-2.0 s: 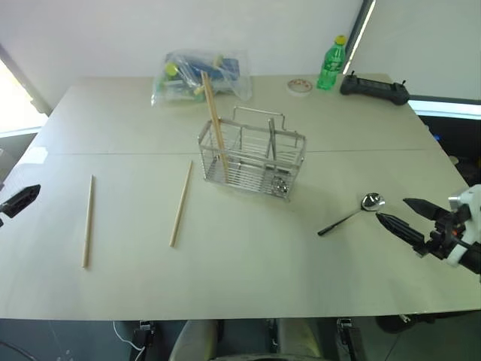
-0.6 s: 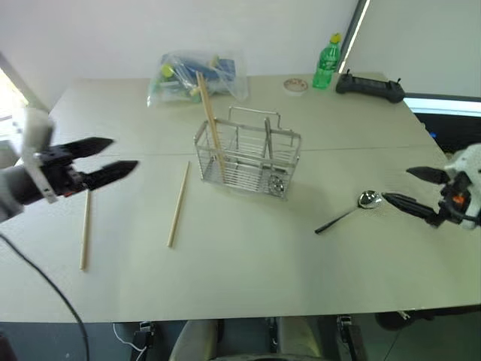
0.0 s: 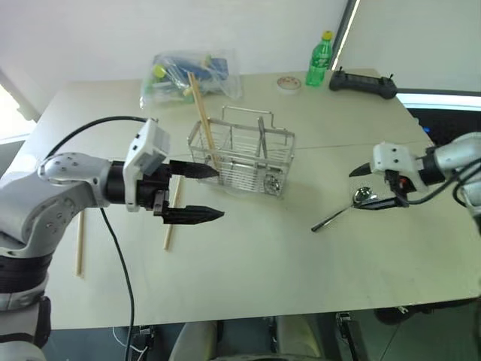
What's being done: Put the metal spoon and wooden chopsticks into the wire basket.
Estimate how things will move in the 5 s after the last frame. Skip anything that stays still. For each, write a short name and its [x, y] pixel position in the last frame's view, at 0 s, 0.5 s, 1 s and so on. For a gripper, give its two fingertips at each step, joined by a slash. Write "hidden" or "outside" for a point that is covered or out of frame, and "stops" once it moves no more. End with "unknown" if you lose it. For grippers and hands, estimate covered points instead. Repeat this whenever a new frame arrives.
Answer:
metal spoon: [350, 210] [350, 210] [350, 210] [342, 214] [335, 217] [302, 158] [265, 91] [261, 124] [262, 154] [261, 154] [267, 154]
left gripper: [225, 214]/[219, 174] [232, 217]/[224, 174] [230, 222]/[225, 178] [231, 212]/[225, 168] [231, 201]/[225, 158] [231, 178]/[222, 140] [230, 165]/[219, 128] [228, 158]/[215, 122] [226, 154]/[213, 118] [170, 141]/[145, 116] [120, 159]/[109, 153]
right gripper: [352, 207]/[349, 176] [352, 215]/[345, 188] [348, 216]/[340, 189] [341, 217]/[337, 200] [335, 217]/[334, 212] [305, 169]/[305, 165] [266, 110]/[268, 105] [262, 126]/[268, 119] [262, 129]/[286, 117] [307, 161]/[318, 126] [301, 190]/[311, 150]

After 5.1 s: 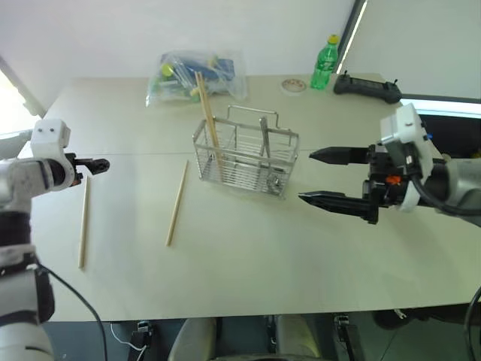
wooden chopstick: [83, 223] [83, 223] [85, 222] [95, 217] [115, 117] [172, 58] [210, 67] [217, 79] [218, 99] [226, 118] [226, 118]
left gripper: [110, 165]/[103, 162] [110, 173]/[99, 168] [108, 182]/[95, 177] [105, 179]/[96, 176] [103, 70]/[97, 70] [165, 0]/[161, 0] [216, 0]/[212, 0] [225, 13]/[221, 12] [230, 39]/[219, 35] [219, 45]/[191, 40] [158, 106]/[148, 102]
right gripper: [298, 196]/[308, 156] [296, 202]/[309, 165] [297, 209]/[310, 172] [297, 207]/[311, 170] [299, 202]/[313, 167] [299, 200]/[314, 167] [300, 197]/[317, 166] [302, 191]/[321, 160] [304, 181]/[325, 152] [303, 178]/[324, 151] [299, 183]/[320, 157]

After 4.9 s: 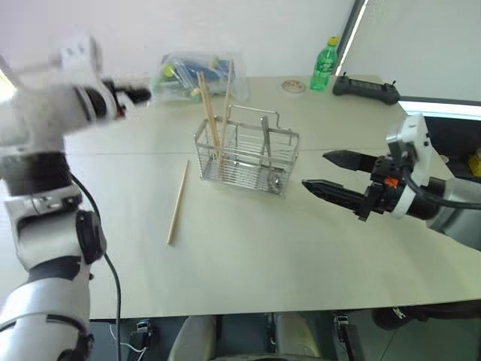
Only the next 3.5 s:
wooden chopstick: [178, 203] [178, 203] [178, 203] [180, 202] [155, 165] [134, 99] [197, 47] [227, 73]
left gripper: [151, 95]/[141, 92] [187, 149]/[178, 142] [197, 171]/[185, 165] [192, 169]/[185, 165] [156, 132]/[151, 129] [122, 63]/[118, 61] [198, 10]/[193, 10] [234, 32]/[228, 31]
right gripper: [301, 182]/[322, 156] [290, 187]/[310, 160] [289, 190]/[310, 164] [289, 190]/[311, 165] [292, 191]/[314, 164] [295, 190]/[316, 164] [295, 195]/[316, 170] [298, 194]/[320, 171]

